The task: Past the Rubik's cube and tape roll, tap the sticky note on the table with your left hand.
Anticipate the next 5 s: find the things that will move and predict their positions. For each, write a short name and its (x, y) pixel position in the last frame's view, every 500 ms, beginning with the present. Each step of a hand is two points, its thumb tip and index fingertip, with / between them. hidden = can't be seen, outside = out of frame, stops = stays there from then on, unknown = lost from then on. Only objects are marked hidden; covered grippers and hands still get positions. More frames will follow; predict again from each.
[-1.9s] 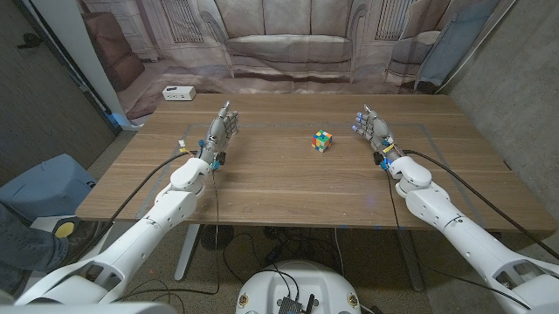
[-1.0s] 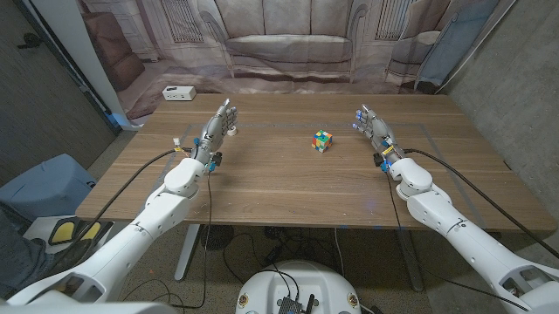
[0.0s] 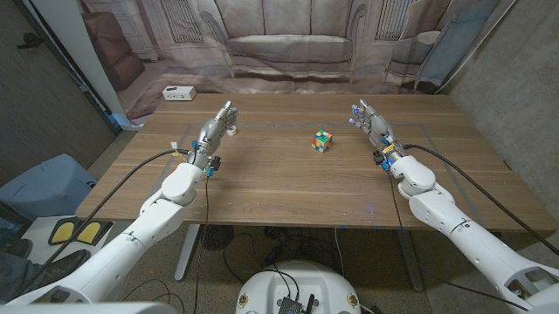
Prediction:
left robot hand: (230, 101)/(236, 109) (224, 104)/(231, 111) (219, 106)/(226, 112) (209, 108)/(218, 114) (199, 109)/(207, 114) (190, 110)/(195, 115) (185, 115)/(183, 120) (187, 120)/(176, 122) (189, 126)/(173, 124) (191, 133)/(171, 126) (194, 134)/(165, 124)
right robot hand: (361, 99)/(353, 107) (359, 100)/(351, 108) (357, 100)/(350, 108) (356, 101)/(349, 109) (356, 103)/(349, 110) (355, 103)/(348, 111) (352, 104)/(346, 111) (351, 105)/(345, 112) stops

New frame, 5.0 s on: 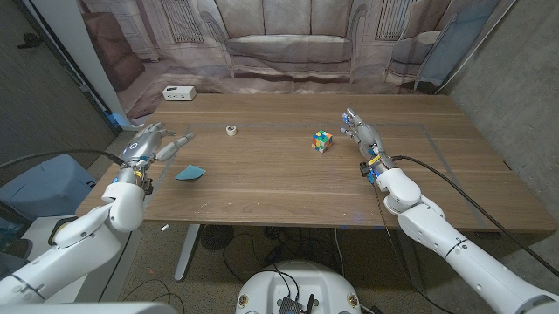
left robot hand: (194, 134)/(165, 124) (198, 136)/(167, 123) (204, 141)/(173, 125) (207, 147)/(178, 131) (211, 153)/(182, 136) (213, 157)/(185, 140) (216, 161)/(188, 144) (218, 164)/(191, 147) (221, 165)/(194, 149) (223, 166)/(197, 151) (224, 169)/(198, 154)

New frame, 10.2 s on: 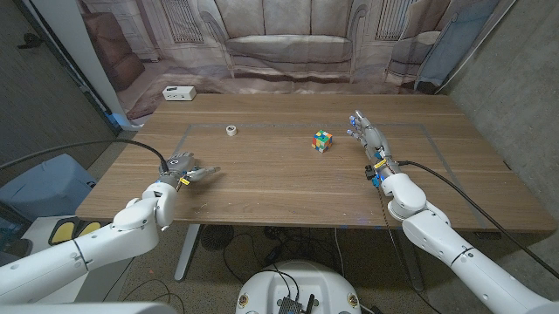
left robot hand: (220, 168)/(193, 154) (218, 168)/(191, 154) (217, 167)/(190, 153) (215, 166)/(188, 152) (213, 164)/(186, 151) (211, 163)/(185, 150) (210, 163)/(184, 150) (208, 163)/(181, 150) (204, 160)/(177, 148) (204, 154)/(176, 142) (206, 150)/(183, 137)

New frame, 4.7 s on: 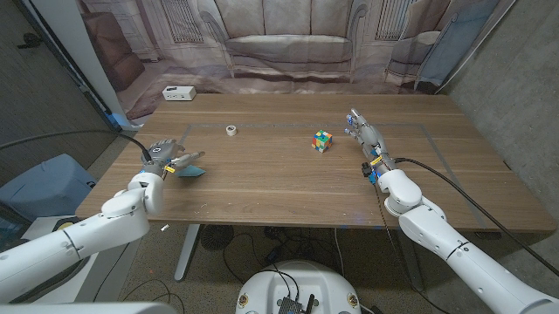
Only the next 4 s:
left robot hand: (204, 153)/(176, 140) (206, 148)/(186, 135) (211, 142)/(193, 133) (217, 136)/(200, 130) (221, 129)/(206, 127) (227, 122)/(212, 123) (233, 114)/(222, 117) (240, 104)/(232, 110) (245, 98)/(245, 105)

